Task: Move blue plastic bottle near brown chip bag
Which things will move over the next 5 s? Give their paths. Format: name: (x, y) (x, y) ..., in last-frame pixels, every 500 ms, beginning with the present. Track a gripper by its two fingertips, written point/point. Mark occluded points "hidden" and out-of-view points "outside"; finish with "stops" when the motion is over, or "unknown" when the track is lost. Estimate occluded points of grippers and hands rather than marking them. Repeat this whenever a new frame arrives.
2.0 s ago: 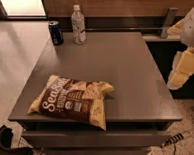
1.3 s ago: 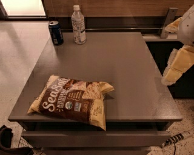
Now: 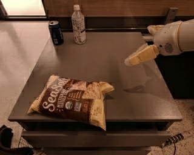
robot gripper: (126, 62)/(149, 28) (124, 58)/(147, 25) (116, 43)/(138, 15) (106, 33)/(129, 8) (96, 30)/(117, 8) (86, 28)/(106, 9) (77, 28)/(97, 9) (72, 27)/(91, 10) (68, 27)/(87, 12) (69, 23)/(79, 15) (70, 22)/(77, 15)

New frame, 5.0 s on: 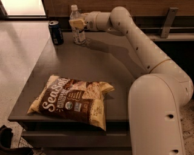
clear plastic bottle with white cap: (78, 26) (77, 26) (80, 21) (85, 14) (91, 6) (103, 5) (117, 8) (126, 17) (131, 33) (131, 53) (133, 61)
robot gripper: (70, 22)/(77, 15) (69, 22)/(77, 15) outside outside outside outside outside (116, 7)/(129, 5) (121, 26)/(135, 18) (122, 48)/(135, 39) (123, 59)/(137, 49)

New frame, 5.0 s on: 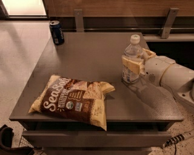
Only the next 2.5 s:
clear plastic bottle with white cap: (133, 61) (132, 61) (132, 61) (131, 61) (103, 49) (105, 44)
robot gripper: (123, 59)/(137, 49) (123, 59)/(136, 49) (122, 59)/(136, 49) (120, 60)/(137, 49) (111, 71)/(148, 45) (111, 71)/(148, 45)

